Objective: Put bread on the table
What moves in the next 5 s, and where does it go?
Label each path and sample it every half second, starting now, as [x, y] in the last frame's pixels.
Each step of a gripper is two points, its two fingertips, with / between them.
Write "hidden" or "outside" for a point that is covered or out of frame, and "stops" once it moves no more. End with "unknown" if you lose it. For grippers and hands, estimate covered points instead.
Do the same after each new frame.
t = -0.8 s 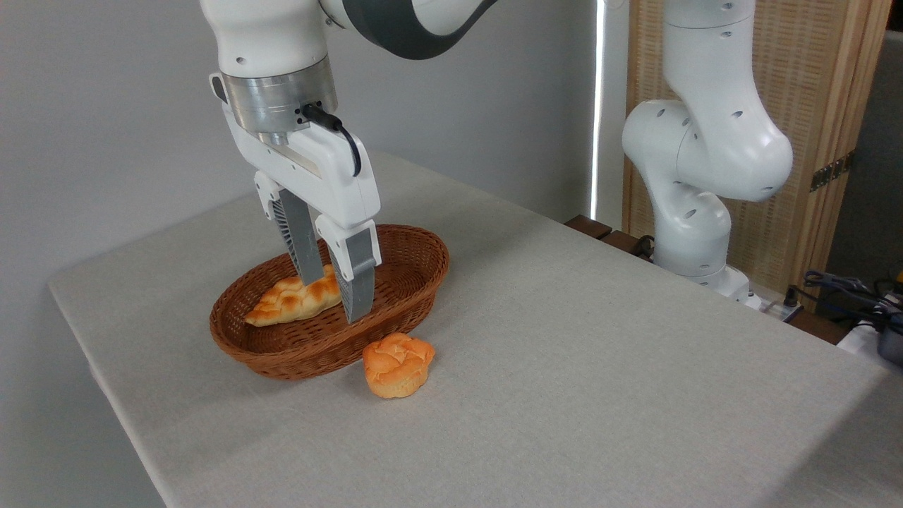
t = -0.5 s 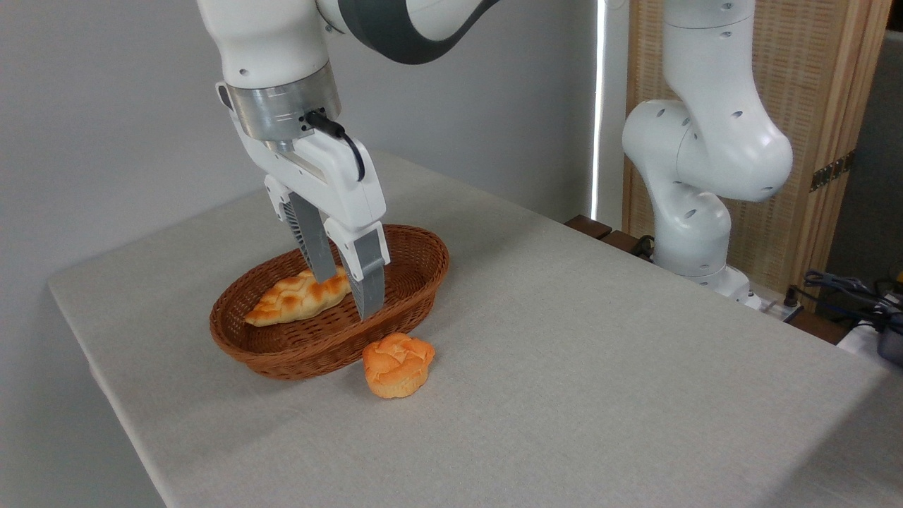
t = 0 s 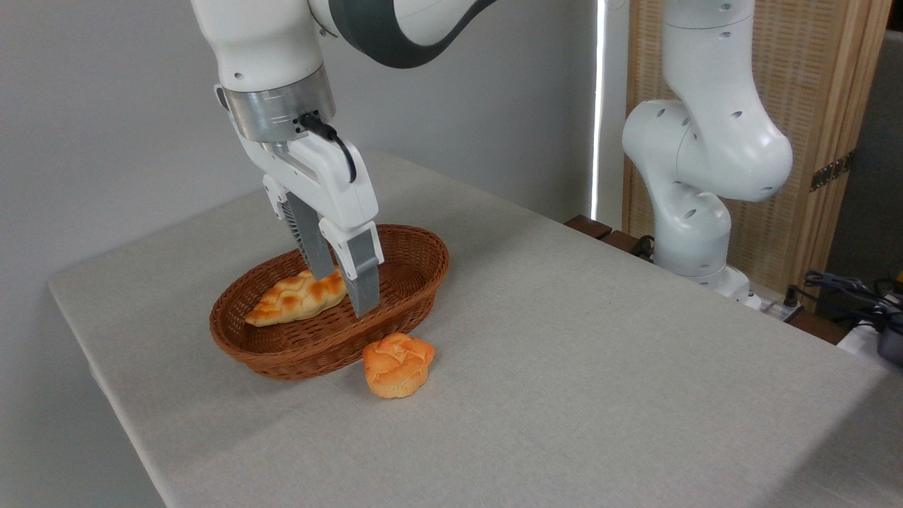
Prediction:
golden croissant bread: [305, 296] [305, 296] [305, 296] [305, 296] [305, 296] [305, 296] [306, 296] [310, 295] [316, 294] [333, 304] [394, 361]
robot gripper: [361, 315]/[322, 278] [342, 302]/[309, 268] [327, 295]/[300, 262] [323, 308]/[301, 274] [317, 316]/[297, 282] [317, 319]/[296, 284] [316, 318]/[299, 289] [319, 313]/[303, 289] [327, 308]/[307, 285] [346, 315]/[322, 292] [410, 374]/[379, 347]

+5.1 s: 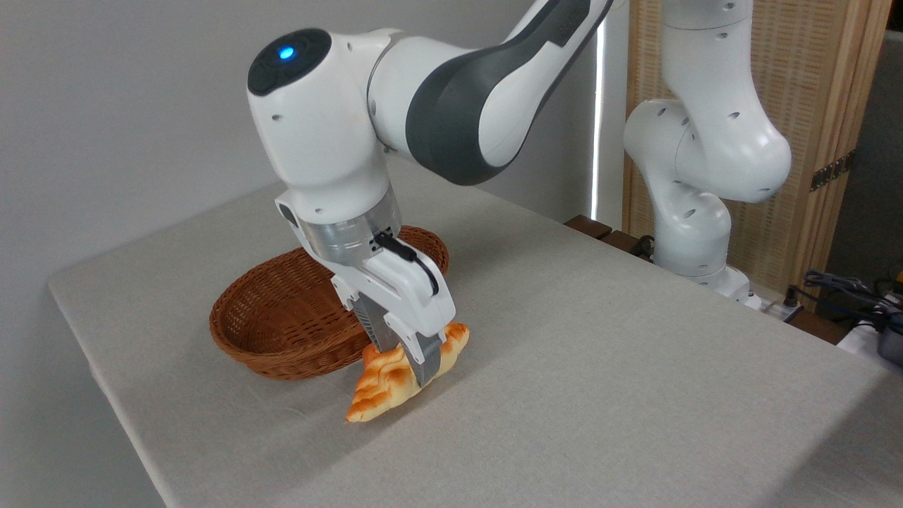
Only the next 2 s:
golden croissant bread: [406, 373] [413, 384] [419, 394] stops
robot gripper: [423, 385]/[391, 358] [424, 389]/[382, 355] [420, 387]/[371, 348] [395, 362]/[348, 323] [370, 336]/[325, 299]

